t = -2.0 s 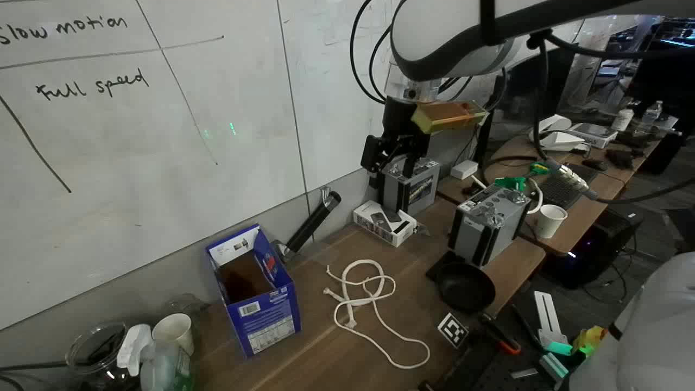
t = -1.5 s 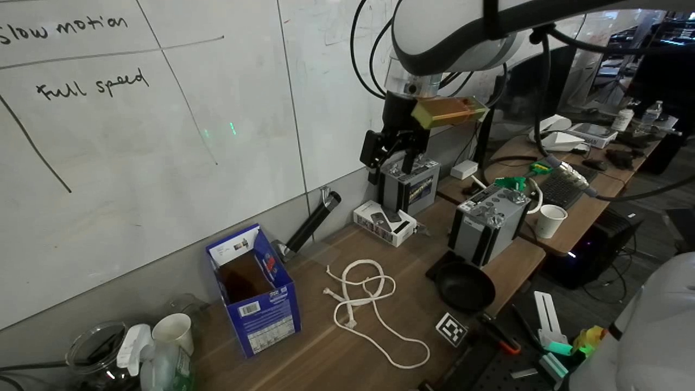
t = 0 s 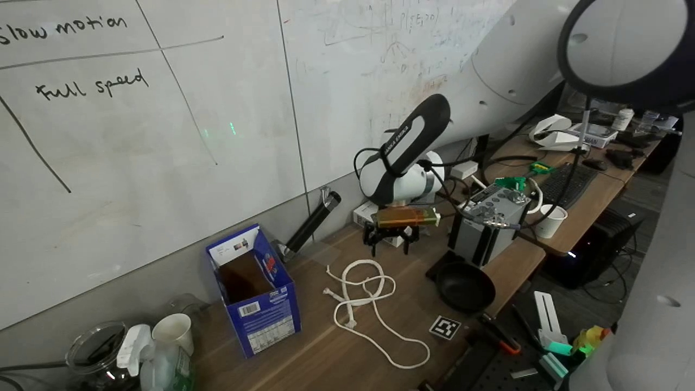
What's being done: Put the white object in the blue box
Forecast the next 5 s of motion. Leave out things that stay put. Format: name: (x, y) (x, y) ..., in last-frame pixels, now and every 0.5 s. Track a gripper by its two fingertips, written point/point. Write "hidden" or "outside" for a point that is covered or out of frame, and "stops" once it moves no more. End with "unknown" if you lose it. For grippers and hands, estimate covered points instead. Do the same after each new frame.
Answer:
white rope: (370, 308) (370, 308) (370, 308) (370, 308) (370, 308) (370, 308) (370, 308) (369, 307) (365, 304) (360, 300) (346, 285)
gripper: (405, 252)/(375, 255) (393, 284)/(364, 280) (389, 296)/(362, 289) (389, 299)/(363, 292) (390, 301)/(363, 294) (390, 302)/(364, 296) (391, 302)/(364, 296) (387, 302)/(368, 298) (379, 299)/(374, 298) (374, 288)/(371, 287) (356, 253)/(353, 253)

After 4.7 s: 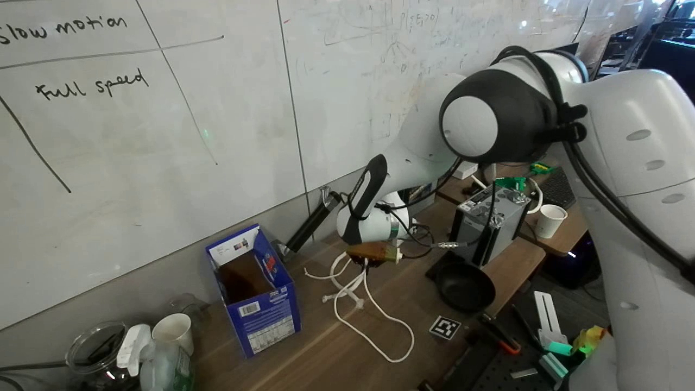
white rope: (358, 299) (335, 273) (303, 254) (263, 247) (239, 253) (241, 253) (251, 250) (259, 253) (266, 261) (271, 266) (276, 269)
gripper: (367, 272)/(364, 272) (341, 237)/(338, 237) (300, 214)/(296, 214) (252, 211)/(248, 212) (214, 232)/(209, 232) (214, 240)/(209, 240) (236, 223)/(232, 223) (243, 212)/(239, 213) (250, 227)/(247, 228) (257, 263)/(253, 265) (263, 284)/(259, 286)

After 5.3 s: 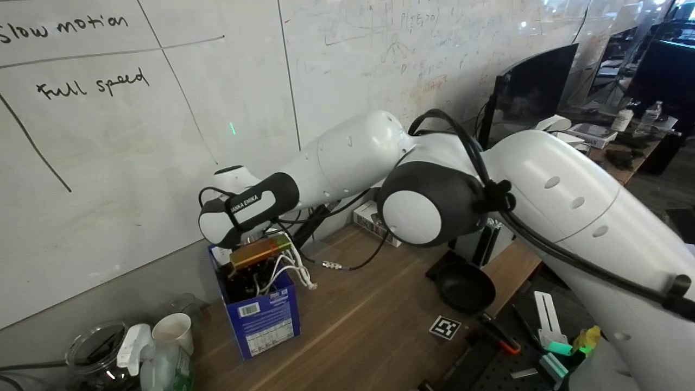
gripper: (263, 293)/(259, 295) (251, 298)/(248, 300) (253, 308)/(250, 310) (255, 311)/(252, 313) (260, 303)/(243, 313) (259, 290)/(229, 307) (245, 259)/(212, 273) (254, 226)/(221, 238) (276, 232)/(245, 242) (281, 217)/(251, 218) (309, 191)/(279, 186)

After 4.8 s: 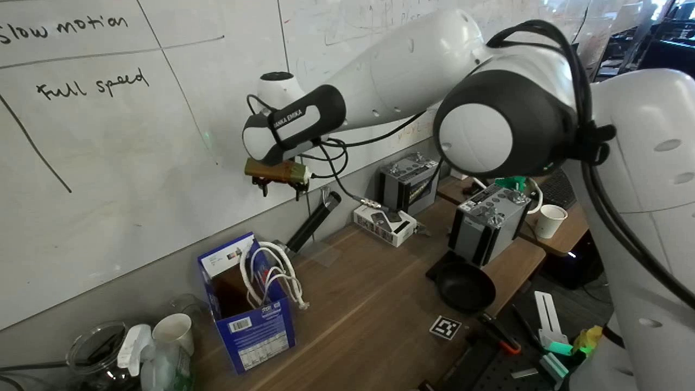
gripper: (297, 198)/(268, 194) (318, 203)/(289, 195) (323, 249)/(296, 238) (326, 275)/(300, 259) (324, 276)/(299, 257) (321, 288)/(296, 270) (313, 289)/(288, 271) (315, 282)/(288, 268) (317, 274)/(288, 264) (317, 269)/(289, 260) (312, 284)/(284, 275)

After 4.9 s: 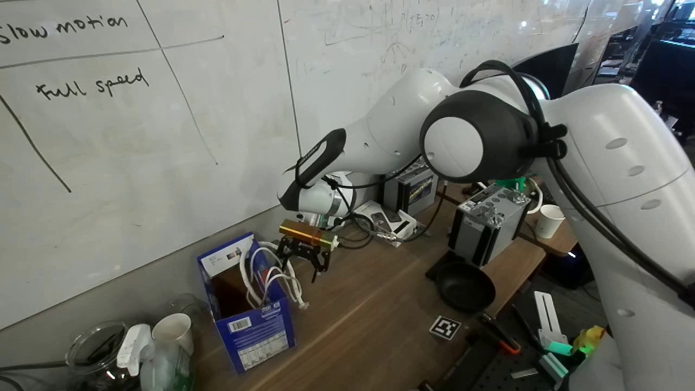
white rope: (271, 275) (269, 277) (266, 279) (266, 279) (266, 279) (266, 279) (266, 279) (261, 279) (252, 277) (243, 279) (235, 282)
blue cardboard box: (247, 303) (243, 305) (240, 306) (240, 306) (240, 306) (240, 306) (240, 306) (236, 307) (229, 310) stops
gripper: (314, 280)/(286, 271) (305, 289)/(278, 279) (301, 295)/(276, 283) (296, 292)/(275, 276) (293, 291)/(276, 273) (291, 298)/(276, 279) (287, 301)/(278, 289) (278, 296)/(277, 295) (262, 280)/(261, 279) (240, 265)/(239, 264) (211, 288)/(210, 287)

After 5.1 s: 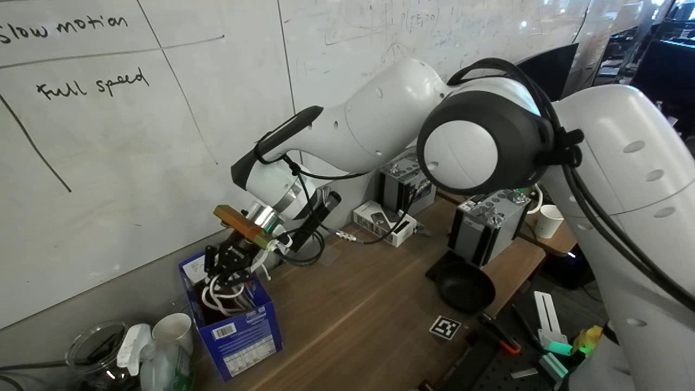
white rope: (232, 282) (233, 294) (230, 301) (228, 306) (232, 309) (235, 308) (238, 299) (245, 295) (239, 303) stops
blue cardboard box: (229, 308) (229, 310) (231, 313) (229, 323) stops
gripper: (208, 298)/(206, 297) (220, 329)/(219, 328) (230, 342)/(224, 339) (246, 350)/(218, 343) (247, 348)/(206, 344) (237, 327)/(193, 324) (250, 288)/(204, 289) (269, 263)/(226, 267) (249, 307)/(199, 321) (255, 289)/(211, 308) (262, 262)/(226, 274)

